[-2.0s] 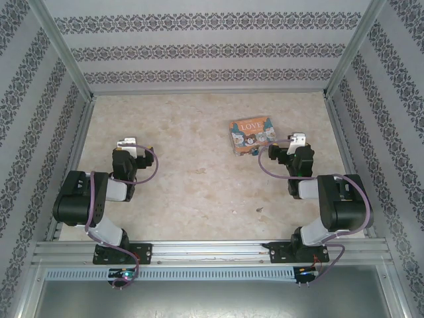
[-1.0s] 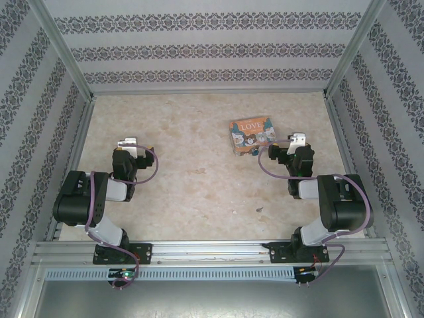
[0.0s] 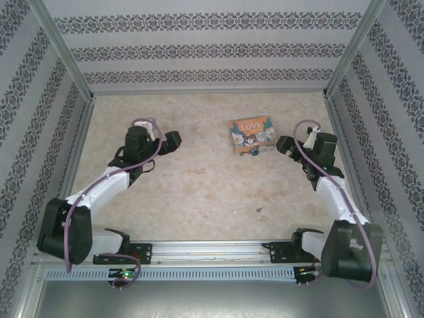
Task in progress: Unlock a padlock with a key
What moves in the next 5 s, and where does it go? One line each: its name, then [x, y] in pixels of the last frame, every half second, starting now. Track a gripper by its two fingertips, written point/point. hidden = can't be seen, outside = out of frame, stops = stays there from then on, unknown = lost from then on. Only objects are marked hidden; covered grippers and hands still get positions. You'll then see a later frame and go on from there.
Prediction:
orange LOVE tin box: [252, 136] [252, 136] [252, 136] [243, 143] [231, 152] [219, 158] [208, 159] stops
small blue padlock: [254, 152] [254, 152] [254, 152] [243, 159] [229, 169] [216, 175] [207, 176] [204, 176] stops
robot's left gripper: [160, 139]/[179, 133] [208, 138]/[224, 132] [229, 137]/[244, 131] [230, 140]/[245, 133] [214, 147]/[230, 140] [200, 154]/[217, 147] [188, 157]/[205, 149] [181, 152]/[198, 144] [161, 134]/[181, 128] [151, 140]/[172, 132] [147, 144]/[167, 136]
robot's right gripper: [281, 140]/[299, 148] [275, 125]/[290, 134] [264, 124]/[278, 133] [257, 131]/[270, 139] [240, 152]/[253, 158] [226, 161]/[240, 164] [215, 160]/[228, 162] [217, 159]/[234, 162] [248, 175]/[263, 176] [257, 206]/[267, 206] [257, 211]/[265, 210]

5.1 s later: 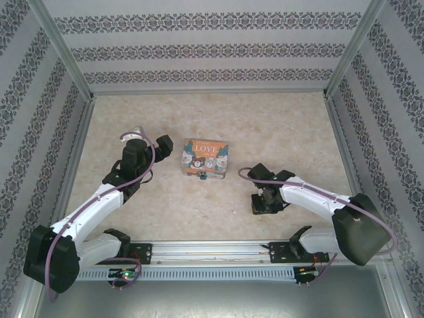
small silver key: hidden hidden hidden [248, 156] [239, 149] [231, 142] [224, 132] [221, 127] [222, 129] [217, 130] [211, 132]
robot's left gripper: [147, 145]/[167, 136] [145, 150]/[164, 140] [144, 146]/[164, 137] [165, 130]/[181, 125] [206, 135]/[215, 136] [214, 131]/[219, 123] [224, 128]/[222, 114] [227, 127]/[224, 116] [223, 122]/[222, 117] [221, 121]/[221, 121] [208, 122]/[208, 122]
robot's right gripper: [257, 211]/[264, 210] [256, 211]/[260, 210] [257, 201]/[257, 201] [251, 161]/[251, 160] [239, 151]/[239, 151] [233, 142]/[233, 141] [223, 133]/[223, 133] [220, 127]/[220, 127] [224, 130]/[224, 130] [225, 130]/[225, 130] [233, 137]/[242, 129]

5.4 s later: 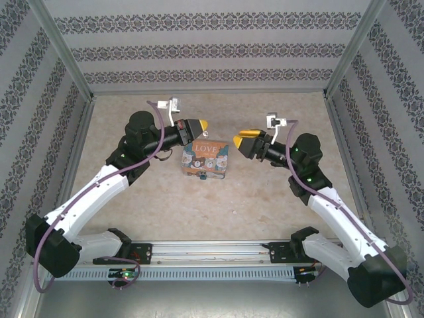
small silver key: [206, 133] [208, 136] [210, 138] [213, 140] [214, 146] [216, 153] [213, 154] [210, 156] [206, 155] stops
robot's left gripper: [207, 122]/[207, 122] [214, 132]/[214, 132] [215, 132]/[215, 132] [215, 131]/[215, 131] [212, 131]/[213, 131] [175, 142]/[187, 144] [177, 175]/[189, 175] [185, 172]/[196, 172] [188, 176]/[198, 177] [193, 176]/[203, 177] [198, 171]/[206, 171]
robot's right gripper: [234, 137]/[239, 132] [217, 143]/[218, 141] [211, 142]/[213, 141] [210, 143]/[210, 143] [211, 143]/[211, 143] [217, 155]/[217, 155] [214, 160]/[214, 160] [212, 159]/[212, 159] [208, 159]/[208, 159] stops

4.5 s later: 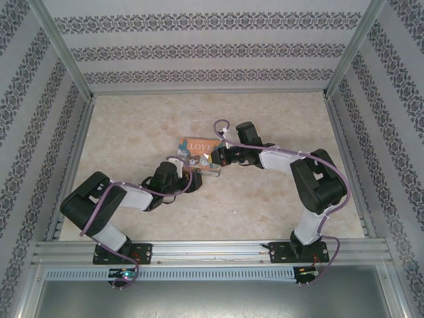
orange LOVE tin box: [199, 156] [201, 154] [203, 152] [204, 150] [208, 152] stops
small blue padlock: [198, 174] hidden hidden hidden hidden hidden hidden [211, 168] stops
small silver key: [206, 155] [206, 155] [206, 155] [207, 154] [223, 162] [222, 184] [219, 179] [217, 175] [216, 173] stops
robot's left gripper: [193, 176]/[203, 176] [198, 171]/[206, 171] [199, 169]/[205, 169] [202, 167]/[205, 167] [206, 169]/[208, 169] [209, 169]/[211, 168] stops
robot's right gripper: [208, 158]/[208, 158] [208, 158]/[208, 158] [208, 158]/[208, 158] [210, 157]/[210, 157] [223, 162]/[223, 162] [224, 188]/[224, 188] [222, 184]/[222, 184] [219, 180]/[219, 180] [217, 178]/[217, 178] stops

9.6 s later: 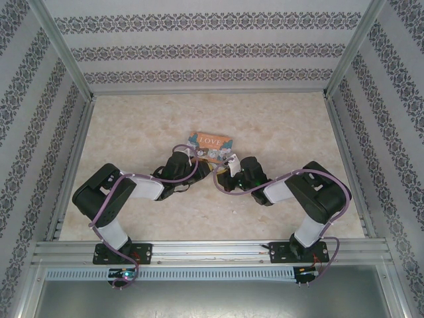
orange LOVE tin box: [209, 150] [208, 150] [206, 149] [204, 146] [203, 148] [202, 149] stops
small blue padlock: [211, 166] [210, 166] [209, 165] [208, 162] [208, 164] [207, 167] [205, 170] [203, 173] stops
small silver key: [215, 169] [215, 169] [214, 169] [212, 164] [211, 166] [211, 170] [210, 174] [207, 176] [205, 175] stops
robot's left gripper: [210, 168]/[212, 167] [209, 167]/[210, 166] [208, 166]/[210, 165] [207, 162]/[209, 161] [208, 166]/[210, 165] [207, 169]/[212, 166] [193, 164]/[200, 161] [186, 171]/[193, 166] [193, 173]/[197, 167] [198, 174]/[201, 168] [202, 171]/[203, 168]
robot's right gripper: [215, 174]/[216, 174] [214, 172]/[214, 172] [213, 171]/[213, 171] [209, 165]/[209, 165] [210, 170]/[210, 170] [211, 173]/[211, 173] [210, 175]/[210, 175] [206, 178]/[206, 178] stops

